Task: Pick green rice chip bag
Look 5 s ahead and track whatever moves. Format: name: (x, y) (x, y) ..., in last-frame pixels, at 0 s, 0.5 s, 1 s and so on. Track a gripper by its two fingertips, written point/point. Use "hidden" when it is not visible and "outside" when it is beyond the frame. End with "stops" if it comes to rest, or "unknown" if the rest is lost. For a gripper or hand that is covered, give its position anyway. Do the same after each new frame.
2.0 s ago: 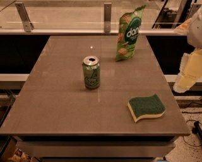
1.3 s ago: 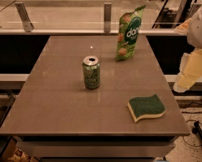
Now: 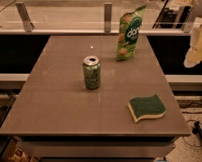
robot gripper: (187, 66)/(173, 3) (181, 59)/(168, 1) (181, 52)/(167, 0) (183, 46)/(168, 0) (182, 43)/(167, 0) (180, 40)/(163, 0) (177, 36)/(158, 0) (175, 33)/(154, 0) (172, 31)/(150, 0) (166, 29)/(148, 0) (160, 27)/(143, 0)

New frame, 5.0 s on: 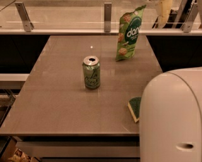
green rice chip bag: (129, 34) (129, 34) (129, 34) (129, 34) (129, 34) (130, 34) (130, 34) (130, 33) (129, 33) (128, 30) (127, 24)
robot gripper: (160, 27)/(143, 0) (156, 31)/(135, 0) (154, 34)/(129, 3) (153, 36)/(124, 8) (151, 39)/(120, 13) (143, 36)/(123, 17) (135, 34)/(127, 21) (134, 33)/(127, 21) (134, 33)/(127, 20) (133, 31)/(127, 18) (132, 25)/(127, 11)

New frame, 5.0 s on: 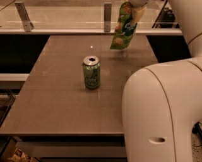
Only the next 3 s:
green rice chip bag: (127, 24) (126, 17) (127, 12) (130, 8) (132, 4) (132, 1) (130, 0)
robot gripper: (132, 25)/(127, 11) (132, 18)/(126, 5) (133, 13)/(128, 0) (136, 10)/(131, 0) (138, 6)/(133, 0) (138, 3)/(133, 0) (136, 0)/(132, 0)

